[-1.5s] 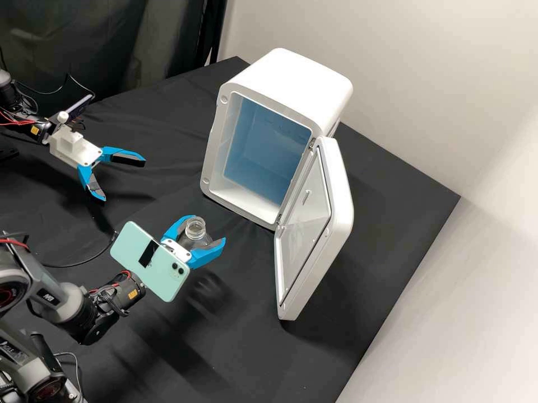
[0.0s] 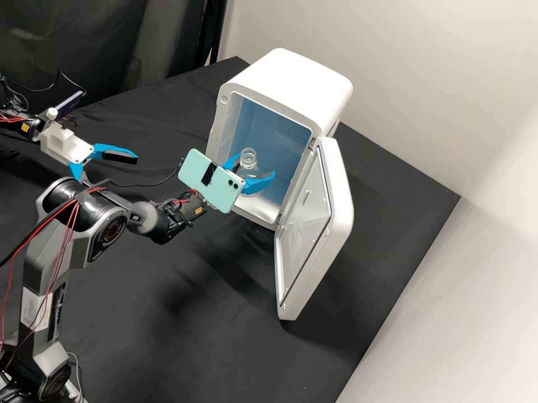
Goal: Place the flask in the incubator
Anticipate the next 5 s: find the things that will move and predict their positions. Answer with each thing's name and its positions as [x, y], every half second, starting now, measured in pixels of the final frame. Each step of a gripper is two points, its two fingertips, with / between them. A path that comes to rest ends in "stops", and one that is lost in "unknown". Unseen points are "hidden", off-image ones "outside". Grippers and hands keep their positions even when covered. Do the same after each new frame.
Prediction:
clear flask: [247, 175] [255, 168] [263, 161] [272, 154] [275, 150] [275, 149] [270, 160] [268, 166] [267, 167] [267, 168] [265, 172]
right gripper: [247, 155]/[275, 172] [254, 150]/[282, 166] [261, 145]/[288, 160] [268, 139]/[295, 154] [273, 135]/[299, 150] [273, 134]/[300, 149] [266, 146]/[293, 161] [263, 152]/[289, 167] stops

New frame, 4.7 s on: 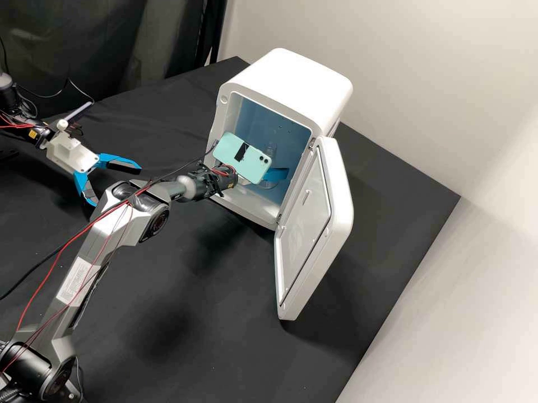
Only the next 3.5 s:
right gripper: [262, 154]/[289, 169] [257, 151]/[292, 172] [256, 150]/[293, 174] [256, 149]/[293, 172] [254, 151]/[290, 174] [248, 158]/[283, 182] stops

